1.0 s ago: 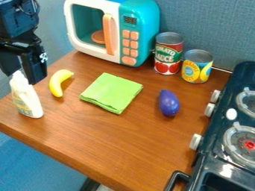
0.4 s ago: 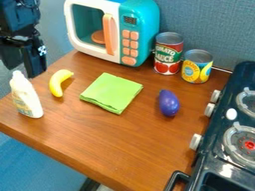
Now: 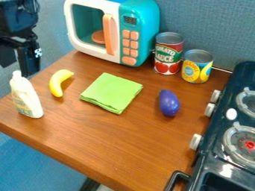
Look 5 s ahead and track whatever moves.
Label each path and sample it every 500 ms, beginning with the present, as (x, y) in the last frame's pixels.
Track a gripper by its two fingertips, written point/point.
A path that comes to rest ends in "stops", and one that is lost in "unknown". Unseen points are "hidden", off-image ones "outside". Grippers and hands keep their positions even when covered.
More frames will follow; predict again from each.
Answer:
white plastic bottle: (26, 96) (26, 96) (26, 96) (26, 96) (26, 96) (26, 96) (27, 97) (41, 78) (92, 94) (123, 103) (140, 107)
black robot gripper: (8, 65)/(29, 75) (0, 60)/(17, 70) (0, 62)/(16, 72) (0, 67)/(16, 78) (2, 75)/(21, 85) (7, 79)/(25, 88) (12, 80)/(21, 84) (23, 58)/(33, 61) (76, 73)/(86, 77) (108, 82)/(119, 87) (127, 88)/(138, 93)

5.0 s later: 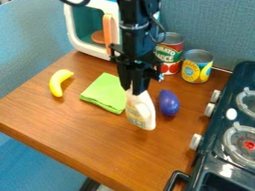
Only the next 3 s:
white plastic bottle: (140, 107) (143, 113) (141, 116) (138, 115) stops
black robot gripper: (127, 88)/(138, 93) (130, 95)/(144, 101) (125, 98)/(147, 109) (113, 86)/(138, 97) (72, 62)/(96, 69) (33, 62)/(55, 67) (9, 61)/(30, 65)

